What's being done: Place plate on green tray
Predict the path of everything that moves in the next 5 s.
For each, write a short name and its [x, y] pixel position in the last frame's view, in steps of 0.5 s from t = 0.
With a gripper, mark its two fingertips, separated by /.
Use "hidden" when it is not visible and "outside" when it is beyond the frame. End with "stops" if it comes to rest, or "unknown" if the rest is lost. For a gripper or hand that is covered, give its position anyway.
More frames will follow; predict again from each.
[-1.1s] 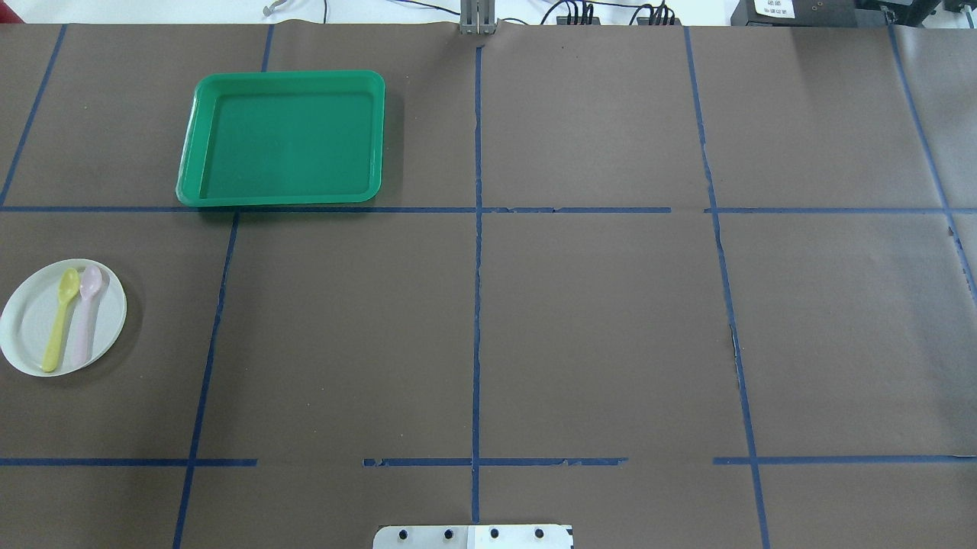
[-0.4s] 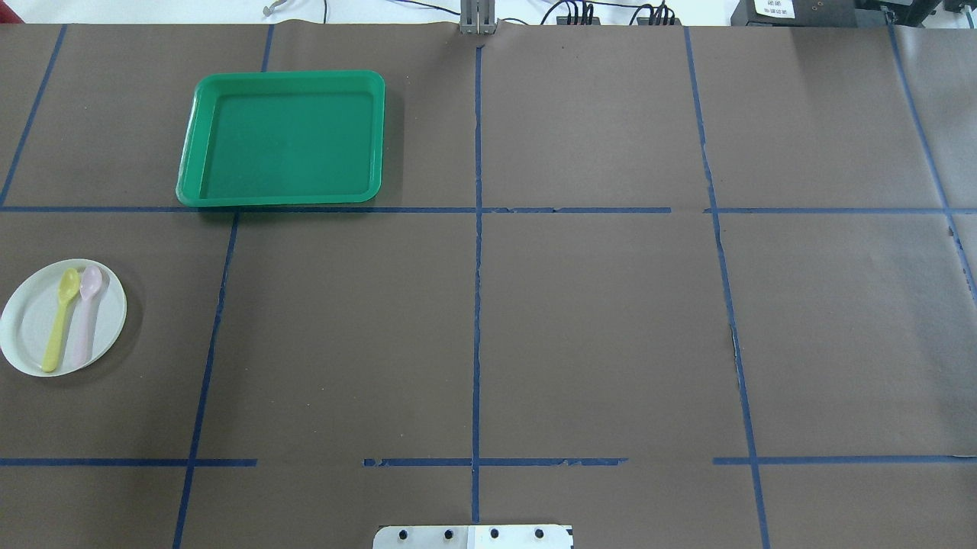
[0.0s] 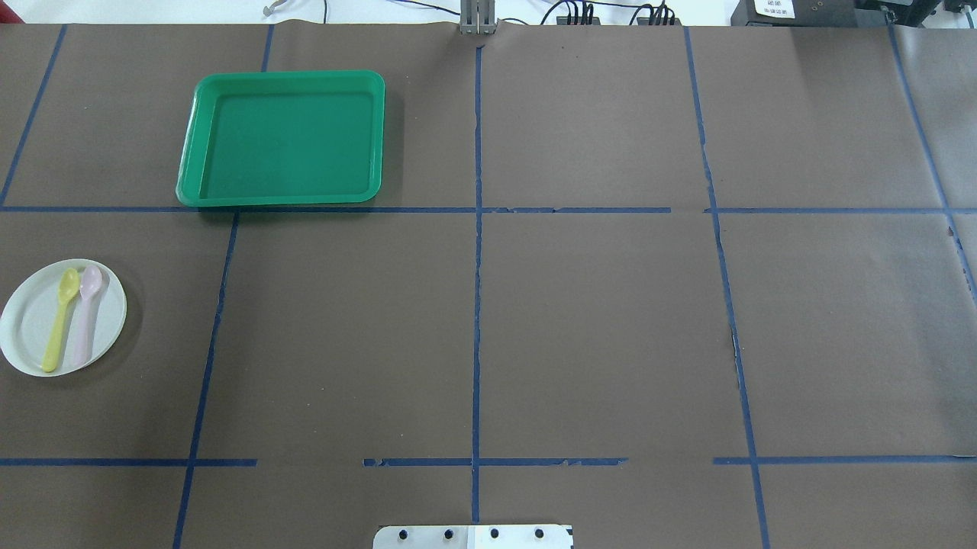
white plate: [63, 317] [63, 317] [63, 317] [63, 317] [63, 317] [62, 319] [70, 327] [102, 316] [164, 249] [225, 182] [278, 126]
yellow spoon: [61, 317] [61, 317] [61, 317] [61, 317] [61, 317] [61, 319] [68, 325] [99, 313] [160, 247] [222, 181] [275, 126]
pink spoon: [85, 313] [85, 313] [85, 313] [85, 313] [85, 313] [84, 315] [90, 326] [123, 316] [184, 249] [244, 182] [296, 126]
black gripper: outside outside outside [27, 299]/[3, 310] [25, 317]/[5, 327] [14, 325]/[5, 329] [20, 325]/[14, 330] [48, 310]/[42, 315] [110, 246]/[104, 250] [172, 181]/[167, 186] [222, 125]/[214, 131]

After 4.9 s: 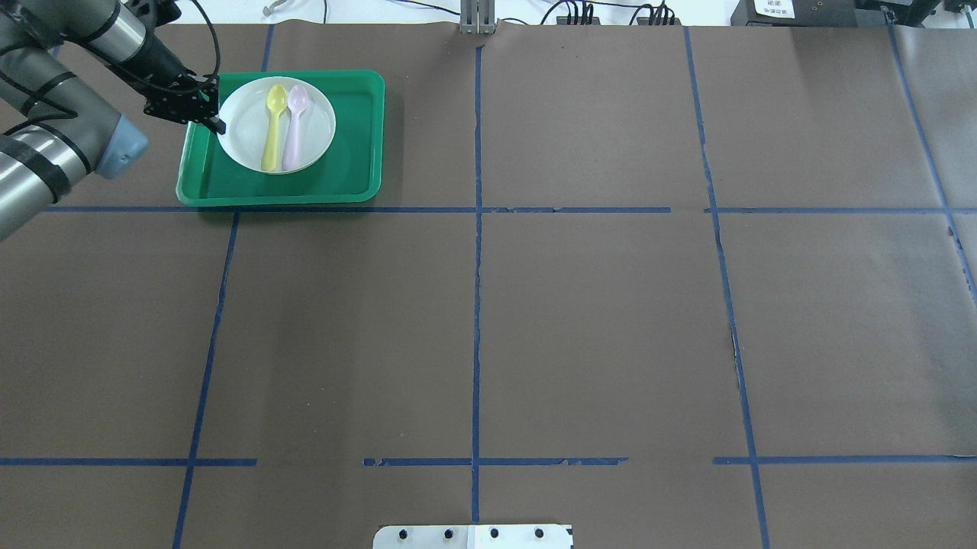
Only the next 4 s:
white plate: [276, 125] [286, 133] [297, 140] stops
yellow spoon: [273, 125] [285, 133] [296, 141] stops
pink spoon: [295, 125] [305, 132] [315, 139] stops
black gripper: [224, 127]/[220, 131] [207, 117]/[180, 128] [189, 108]/[140, 124] outside outside outside outside outside outside

